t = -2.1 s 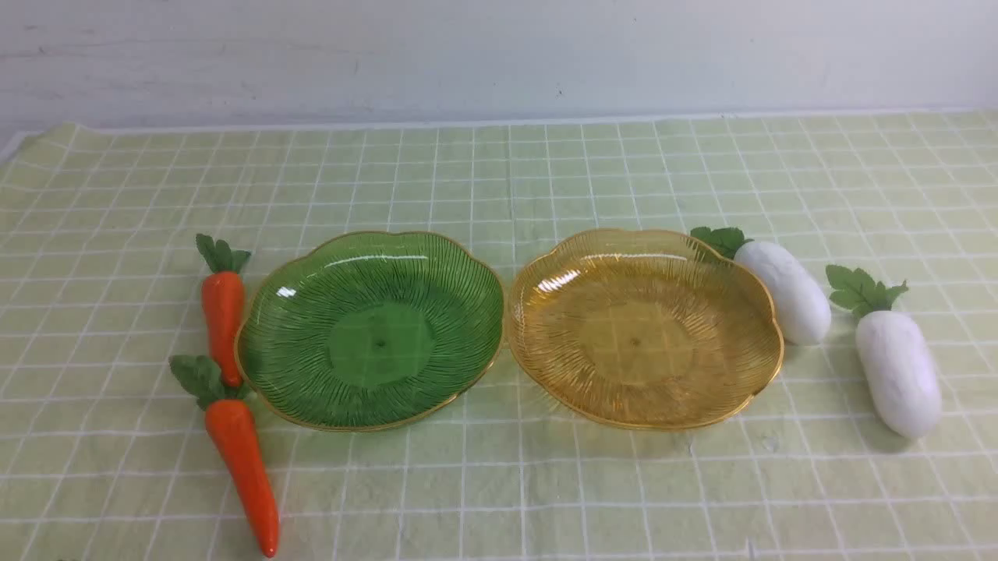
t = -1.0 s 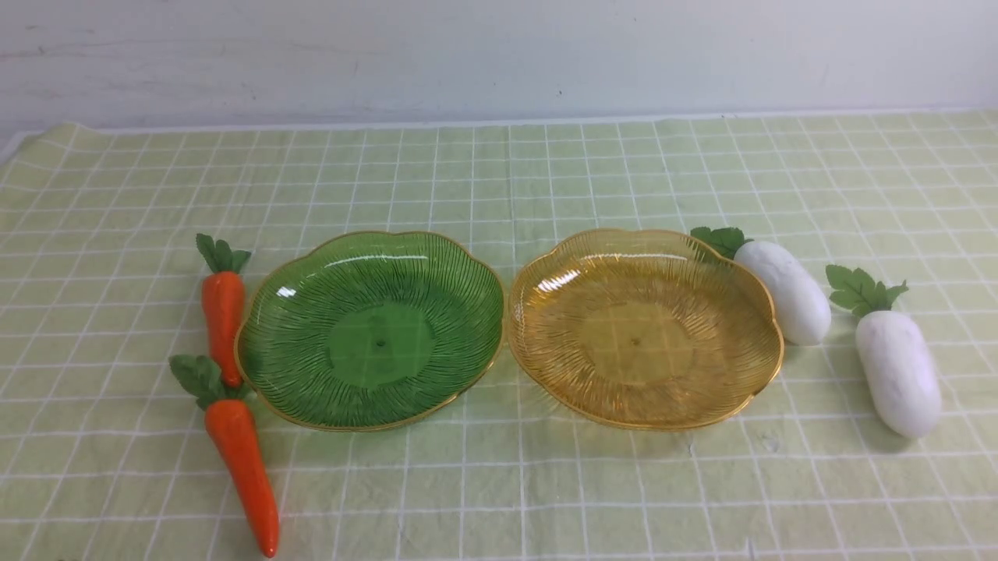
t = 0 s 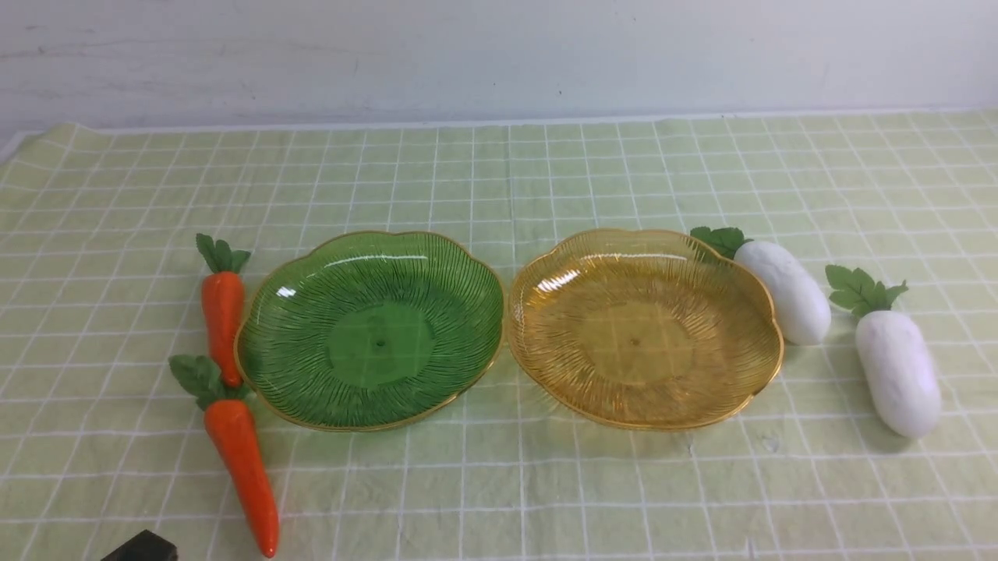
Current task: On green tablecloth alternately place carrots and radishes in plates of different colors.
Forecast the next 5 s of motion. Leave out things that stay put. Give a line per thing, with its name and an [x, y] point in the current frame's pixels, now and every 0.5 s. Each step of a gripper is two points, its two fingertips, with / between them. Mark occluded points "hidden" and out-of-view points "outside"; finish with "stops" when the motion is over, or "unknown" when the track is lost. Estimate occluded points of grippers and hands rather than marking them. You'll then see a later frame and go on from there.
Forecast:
white radish: [892, 358] [892, 358] [892, 358] [889, 354] [882, 335] [888, 329] [895, 284] [830, 247] [679, 306] [654, 341] [653, 343]
robot's left gripper: [159, 549]/[159, 549] outside outside outside outside outside outside outside stops
robot's right gripper: outside outside [940, 407]/[949, 407] [872, 361]/[941, 345] [852, 370]/[923, 361] [860, 381]/[931, 376] [870, 397]/[922, 393] [837, 280]/[892, 279] [667, 380]/[709, 360] [670, 338]/[740, 313] [809, 231]/[881, 235]

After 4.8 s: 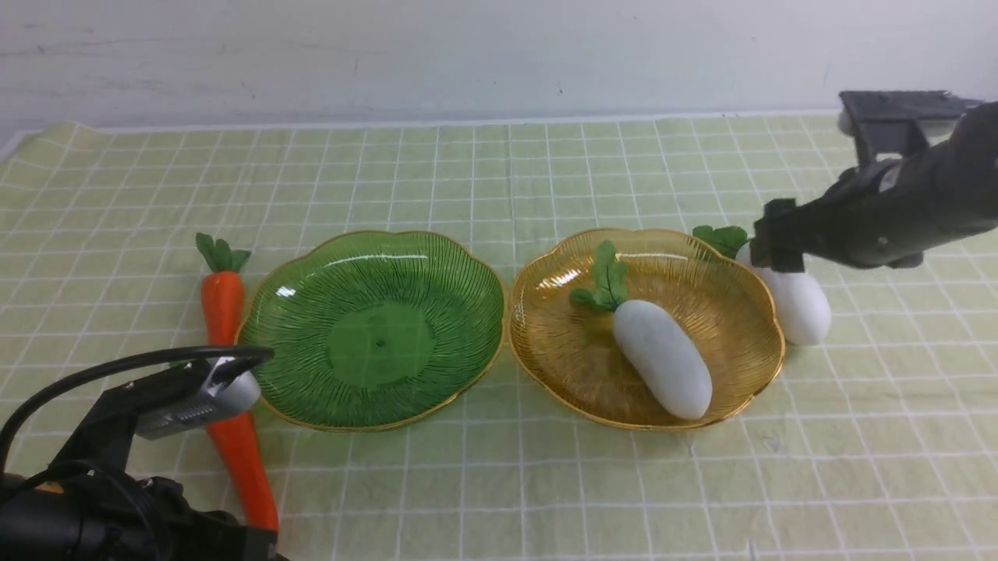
white radish: [652, 343] [654, 342] [656, 342] [659, 328] [659, 310] [632, 304] [638, 304] [633, 304] [636, 304] [616, 305] [614, 318]
white radish: [773, 287] [775, 287] [776, 287] [778, 285] [775, 282] [774, 280] [775, 280] [788, 265] [745, 199] [680, 310] [694, 337]
amber plate: [646, 329] [646, 329] [647, 329] [642, 318] [632, 299] [628, 291] [628, 291] [628, 291] [628, 291] [628, 291] [639, 302]
robot's right gripper: [771, 250]/[844, 246] [798, 217]/[865, 228] [762, 228]/[824, 235] [743, 261]/[802, 263] [748, 259]/[799, 261] [748, 246]/[803, 248] [756, 247]/[810, 254] [766, 243]/[812, 247] [719, 172]/[769, 171] [651, 291]/[695, 287] [663, 319]/[708, 316]

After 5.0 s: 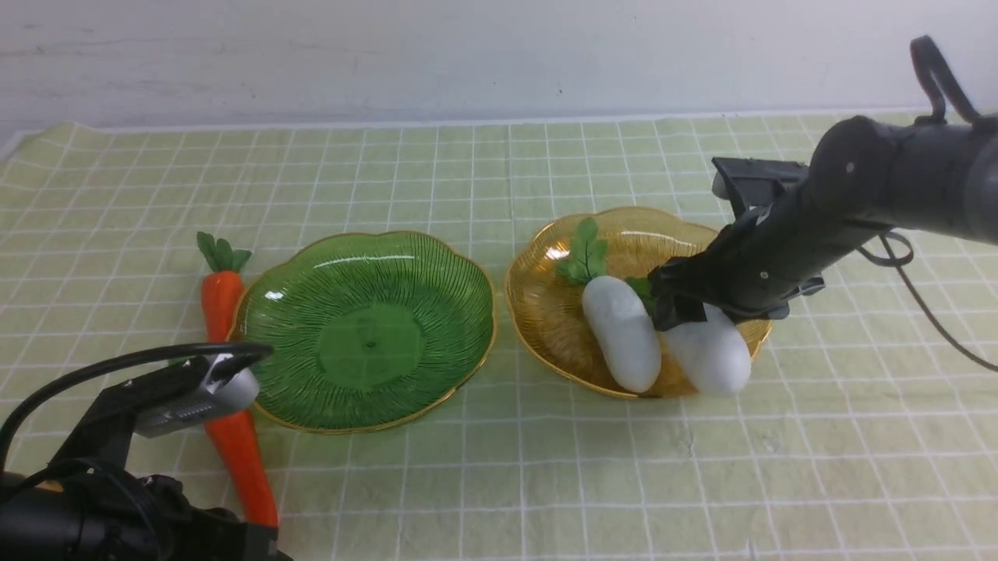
white radish: [614, 318] [610, 319] [597, 319] stops
white radish: [694, 337] [677, 326] [661, 311] [655, 305] stops
orange carrot: [234, 447] [234, 447] [234, 447] [234, 447] [234, 447] [236, 438] [240, 425] [243, 430] [235, 438] [156, 380] [273, 297]
robot's left gripper: outside outside [191, 494]/[232, 487] [65, 477]/[143, 458] [86, 472]/[160, 452] [161, 486]/[224, 464] [200, 486]/[255, 459] [180, 486]/[241, 461] [228, 498]/[280, 466] [147, 485]/[176, 480] [260, 348]/[285, 345]
robot's right gripper: [663, 319]/[708, 316] [648, 302]/[694, 305] [640, 298]/[709, 292] [651, 218]/[716, 213] [812, 324]/[822, 322] [906, 515]/[907, 515] [903, 510]/[903, 510] [902, 509]/[902, 509] [902, 509]/[902, 509] [902, 508]/[902, 508] [892, 483]/[892, 483]

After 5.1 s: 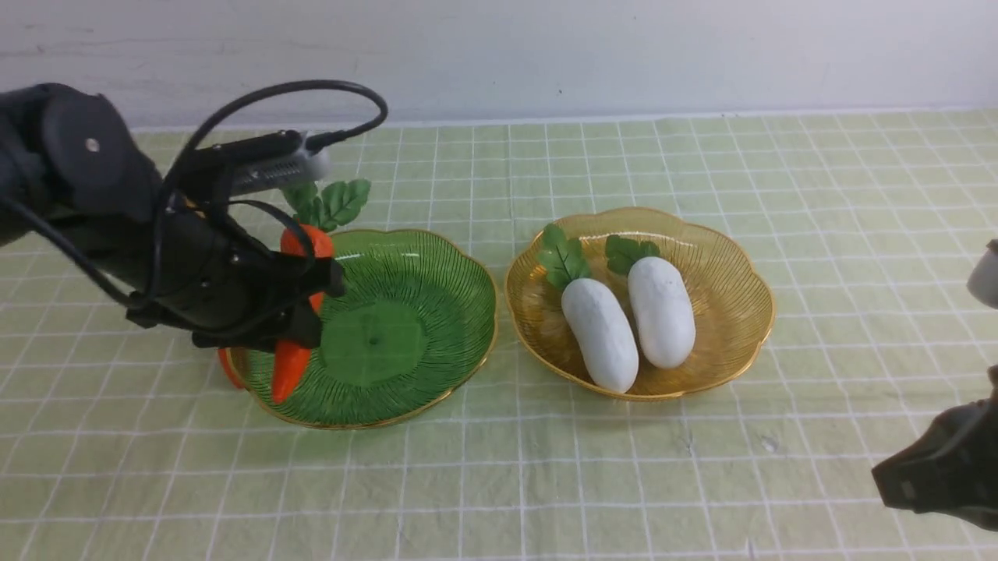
orange carrot: [307, 280] [362, 324] stops
orange carrot: [223, 305] [228, 305] [229, 305] [222, 305] [131, 246] [285, 329] [327, 357] stops
robot's left gripper: [284, 342]/[310, 338] [258, 285]/[329, 278] [159, 246]/[217, 228] [200, 292]/[245, 281] [119, 229]/[160, 225] [269, 306]/[308, 307] [274, 303]/[333, 305] [294, 271]/[295, 271] [287, 178]/[287, 178] [277, 178]/[277, 178] [245, 159]/[245, 159]
robot's right gripper: [892, 482]/[892, 482] [892, 481]/[892, 481] [886, 476]/[887, 476] [885, 491]/[886, 491] [885, 489]/[885, 489] [948, 450]/[948, 450] outside outside outside outside outside

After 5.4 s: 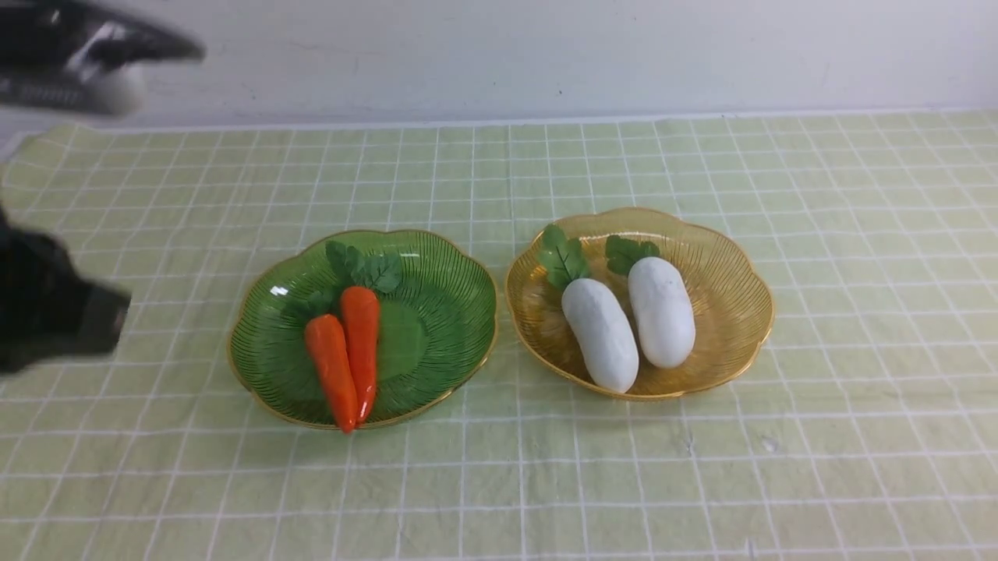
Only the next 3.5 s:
robot's left gripper: [101, 336]/[101, 336] [121, 510]/[121, 510] [92, 470]/[92, 470] [82, 518]/[82, 518] outside stops

